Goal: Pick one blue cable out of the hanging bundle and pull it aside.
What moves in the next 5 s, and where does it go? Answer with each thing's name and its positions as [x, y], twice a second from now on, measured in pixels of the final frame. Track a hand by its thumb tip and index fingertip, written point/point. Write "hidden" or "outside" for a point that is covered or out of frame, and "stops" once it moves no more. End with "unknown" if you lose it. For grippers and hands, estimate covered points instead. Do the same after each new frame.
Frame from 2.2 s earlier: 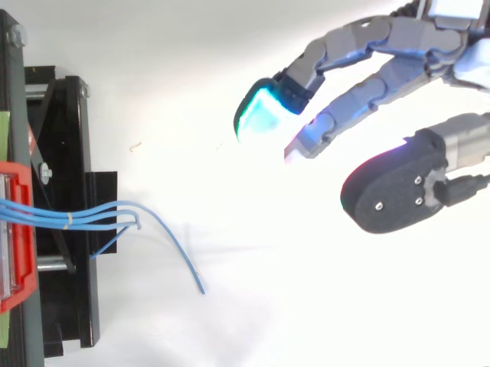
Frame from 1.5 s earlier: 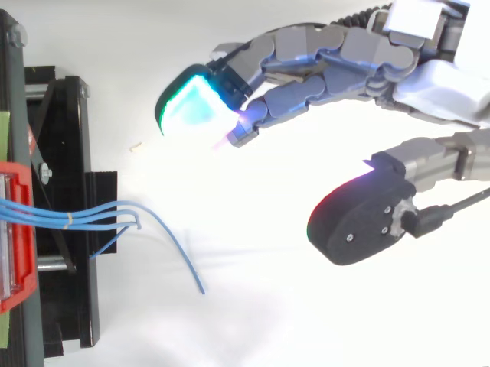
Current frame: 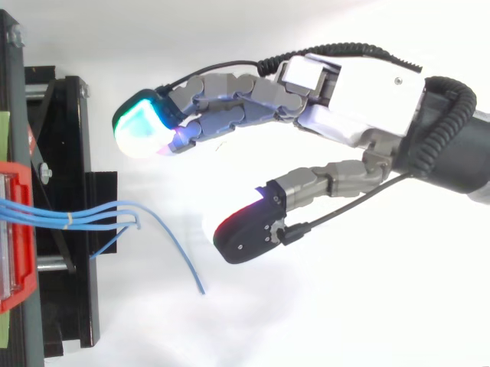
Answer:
blue cable: [119, 205] [119, 205] [111, 217] [103, 239] [102, 272] [96, 258] [96, 256] [102, 237] [103, 230] [103, 231] [103, 236]
five-fingered robot hand: [210, 239]/[134, 151] [191, 236]/[121, 157] [162, 274]/[96, 206] [138, 324]/[73, 268] [144, 361]/[75, 318] [141, 336]/[78, 300] [135, 330]/[74, 300] [126, 291]/[77, 269] [117, 273]/[76, 256] [108, 270]/[75, 255] [100, 274]/[74, 261]

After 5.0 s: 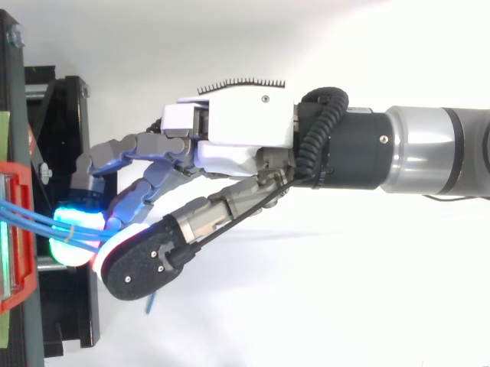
blue cable: [103, 236] [101, 248] [100, 246] [104, 244] [106, 240] [106, 240] [106, 240] [106, 235] [108, 230] [109, 225] [113, 213]
five-fingered robot hand: [100, 274]/[74, 261] [89, 267]/[70, 276] [83, 256]/[75, 278] [84, 256]/[80, 277] [90, 260]/[82, 274] [98, 266]/[82, 273] [108, 278]/[85, 273] [110, 275]/[89, 272] [103, 257]/[95, 268] [117, 260]/[108, 262] [118, 241]/[106, 249]

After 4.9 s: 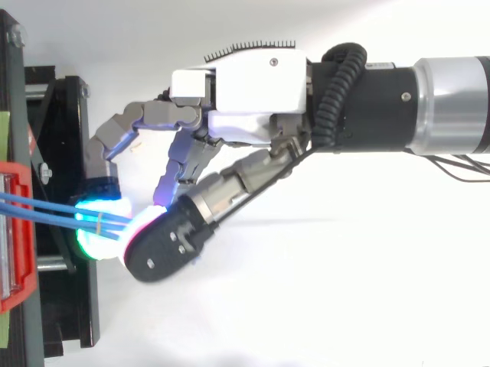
blue cable: [112, 217] [118, 201] [122, 189] [124, 187] [126, 184] [128, 183] [130, 181] [136, 172] [140, 168] [141, 175] [141, 181]
five-fingered robot hand: [124, 255]/[103, 253] [119, 222]/[112, 235] [129, 213]/[118, 218] [142, 221]/[122, 216] [182, 245]/[132, 215] [170, 228]/[136, 211] [158, 212]/[140, 206] [166, 193]/[154, 193] [168, 182]/[161, 185] [160, 183]/[154, 188] [152, 184]/[148, 191]

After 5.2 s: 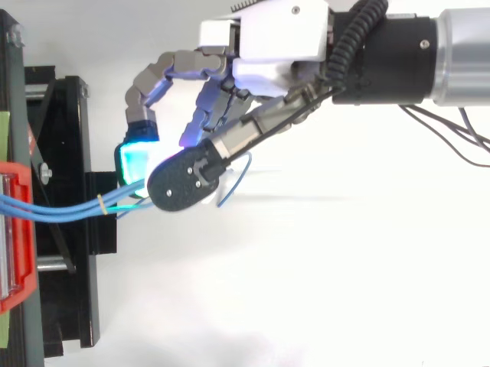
blue cable: [142, 183] [140, 198] [139, 212] [138, 214] [139, 213] [142, 203] [142, 199] [144, 196] [146, 194] [148, 190] [150, 183]
five-fingered robot hand: [149, 184]/[145, 192] [136, 201]/[136, 213] [123, 217]/[127, 235] [115, 229]/[119, 249] [115, 234]/[119, 252] [109, 210]/[121, 232] [103, 212]/[115, 228] [110, 212]/[123, 226] [117, 215]/[130, 224] [125, 215]/[138, 221] [128, 205]/[144, 214]

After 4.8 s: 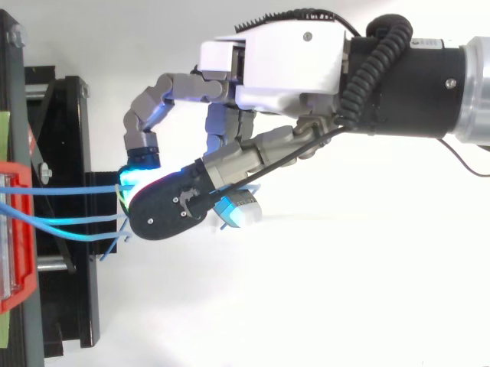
blue cable: [150, 187] [150, 178] [150, 168] [154, 155] [159, 161] [159, 162] [158, 163] [157, 162] [155, 161] [153, 160] [150, 157]
five-fingered robot hand: [128, 209]/[143, 218] [127, 198]/[144, 208] [127, 187]/[145, 197] [144, 171]/[162, 181] [160, 175]/[173, 186] [163, 177]/[174, 186] [166, 179]/[175, 186] [166, 180]/[172, 187] [165, 182]/[169, 189] [163, 183]/[165, 191] [161, 182]/[161, 189]

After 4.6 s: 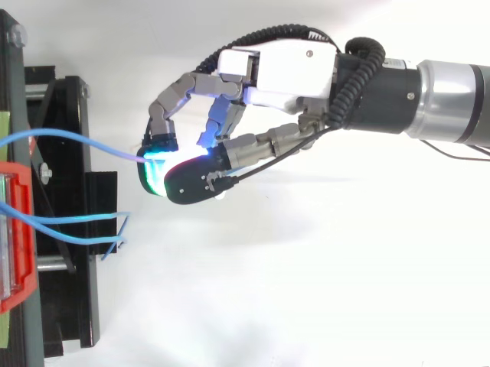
blue cable: [153, 160] [149, 157] [145, 154] [148, 157] [152, 149] [153, 137] [151, 126] stops
five-fingered robot hand: [163, 183]/[165, 191] [160, 182]/[160, 189] [157, 181]/[155, 187] [161, 191]/[152, 188] [165, 195]/[150, 187] [161, 171]/[151, 181] [149, 137]/[141, 158] [147, 133]/[140, 155] [148, 138]/[141, 158] stops

